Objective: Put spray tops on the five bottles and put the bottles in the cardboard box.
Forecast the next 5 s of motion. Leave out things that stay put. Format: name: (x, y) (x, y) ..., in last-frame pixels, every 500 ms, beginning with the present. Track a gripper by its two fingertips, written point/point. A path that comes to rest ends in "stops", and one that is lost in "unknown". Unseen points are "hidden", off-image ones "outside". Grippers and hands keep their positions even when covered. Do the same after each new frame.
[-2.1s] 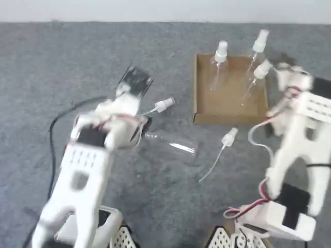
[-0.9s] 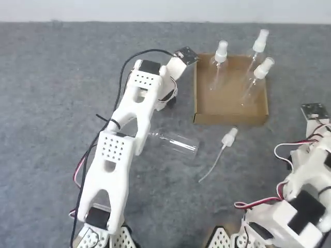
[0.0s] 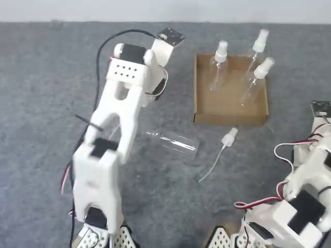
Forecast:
white spray top with tube: (133, 112) hidden hidden hidden hidden hidden hidden hidden (89, 84) (110, 94) (127, 109)
clear plastic bottle: hidden hidden (307, 168) hidden hidden hidden hidden hidden (146, 152) (146, 149) (150, 146)
left gripper: (147, 94)/(154, 99) (121, 135)/(128, 138) (119, 149)/(126, 153) (120, 149)/(127, 153) (119, 149)/(127, 153) (108, 125)/(116, 127) (89, 95)/(101, 94) (70, 70)/(86, 67) (68, 59)/(85, 53) (93, 72)/(109, 68) (115, 92)/(130, 89)
right gripper: (297, 163)/(314, 159) (295, 159)/(312, 157) (291, 150)/(308, 146) (293, 156)/(310, 151) (291, 148)/(309, 143) (254, 142)/(271, 135) (201, 146)/(219, 134) (157, 154)/(176, 137) (130, 158)/(149, 137) (130, 154)/(149, 133) (133, 150)/(150, 129)

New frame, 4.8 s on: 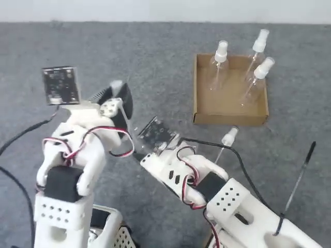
white spray top with tube: (124, 105) (132, 115) (139, 117) (142, 116) (148, 111) (153, 95) (145, 76) (138, 69) (157, 73) (161, 77) (158, 83)
clear plastic bottle: (148, 147) (152, 144) (154, 143) (156, 139) (159, 134) (162, 118) (153, 100) (146, 92) (161, 98) (165, 101) (161, 106)
left gripper: (111, 86)/(126, 83) (121, 100)/(136, 98) (130, 103)/(145, 103) (133, 101)/(148, 102) (128, 100)/(145, 101) (114, 109)/(134, 111) (115, 120)/(147, 128) (129, 122)/(163, 139) (132, 124)/(167, 141) (135, 126)/(170, 141) (132, 122)/(166, 140)
right gripper: (133, 152)/(152, 131) (133, 147)/(148, 126) (138, 149)/(153, 126) (140, 146)/(155, 123) (142, 134)/(161, 117) (145, 116)/(166, 102) (138, 101)/(161, 88) (131, 95)/(154, 81) (143, 96)/(169, 83) (149, 99)/(174, 87) (147, 105)/(171, 93)

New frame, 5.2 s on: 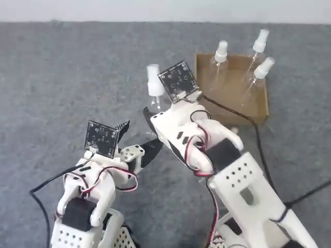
white spray top with tube: (156, 86) (176, 78) (197, 70) (216, 63) (217, 67) (217, 69) (217, 69) (218, 70) (219, 70) (220, 71) hidden
clear plastic bottle: (159, 109) (179, 99) (198, 89) (214, 81) (214, 83) (214, 85) (215, 85) (215, 86) (216, 86) (216, 88) hidden
left gripper: (129, 120)/(163, 139) (125, 121)/(149, 133) (122, 121)/(134, 127) (118, 122)/(123, 122) stops
right gripper: (145, 107)/(169, 96) (165, 95)/(188, 86) (186, 83)/(208, 77) (204, 73)/(225, 69) (204, 72)/(225, 70) (204, 73)/(224, 71) (204, 73)/(225, 71) (205, 74)/(226, 71) (206, 74)/(227, 72) (207, 75)/(229, 73) (206, 75)/(232, 73)

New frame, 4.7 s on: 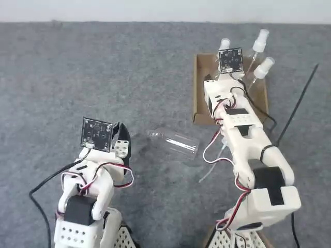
clear plastic bottle: (174, 143) (174, 143) (174, 143) (174, 143) (174, 143) (175, 143) (178, 144) (205, 144) hidden hidden hidden
left gripper: (118, 122)/(123, 122) (118, 122)/(123, 122) (118, 122)/(122, 122) (100, 121)/(104, 121) (93, 122)/(98, 121) (88, 122)/(92, 121) (88, 122)/(92, 121) (115, 126)/(119, 127) (168, 140)/(173, 142) (218, 154)/(224, 160) (225, 146)/(235, 156)
right gripper: (208, 74)/(232, 73) (205, 75)/(231, 73) (208, 67)/(234, 65) (179, 88)/(206, 79) (167, 123)/(185, 107) (158, 150)/(169, 130) (162, 148)/(170, 132) (193, 149)/(204, 132) (263, 148)/(278, 137) (317, 165)/(330, 158) (319, 169)/(330, 163)

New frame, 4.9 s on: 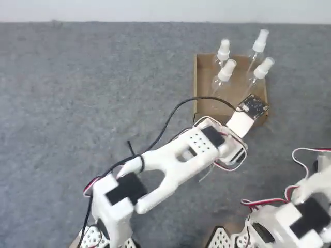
white spray top with tube: (222, 149) (223, 152) (223, 154) (225, 156) (224, 155) (218, 154) (198, 161) (167, 153) (157, 148) stops
left gripper: (226, 146)/(235, 156) (224, 145)/(234, 154) (223, 143)/(233, 152) (223, 142)/(234, 150) (225, 140)/(235, 148) (223, 140)/(230, 146) (206, 144)/(213, 150) (164, 136)/(174, 142) (133, 124)/(146, 131) (161, 130)/(174, 139) (164, 132)/(173, 139)
right gripper: (319, 169)/(330, 163) (319, 169)/(330, 163) (319, 169)/(330, 163) (319, 169)/(330, 163) (319, 169)/(330, 163) (319, 169)/(330, 163) (319, 169)/(330, 163) (315, 167)/(329, 161) (310, 161)/(326, 157) (305, 157)/(322, 153) (305, 157)/(322, 153)

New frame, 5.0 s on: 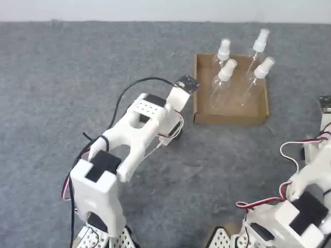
white spray top with tube: (157, 148) (148, 154) (138, 161) (134, 163) (134, 163) (130, 158) (110, 133) (90, 107) (97, 93) (108, 85) (126, 101)
left gripper: (164, 132)/(173, 139) (155, 137)/(163, 143) (145, 143)/(153, 147) (142, 145)/(149, 149) (142, 145)/(149, 149) (136, 139)/(145, 143) (107, 113)/(120, 113) (78, 86)/(96, 83) (80, 68)/(98, 64) (91, 59)/(107, 55) (112, 79)/(128, 78)
right gripper: (305, 157)/(322, 153) (303, 150)/(320, 146) (301, 142)/(318, 138) (301, 141)/(318, 137) (302, 143)/(319, 140) (292, 144)/(309, 141) (238, 139)/(256, 131) (184, 133)/(202, 121) (153, 143)/(171, 125) (130, 150)/(147, 129) (132, 149)/(149, 127)

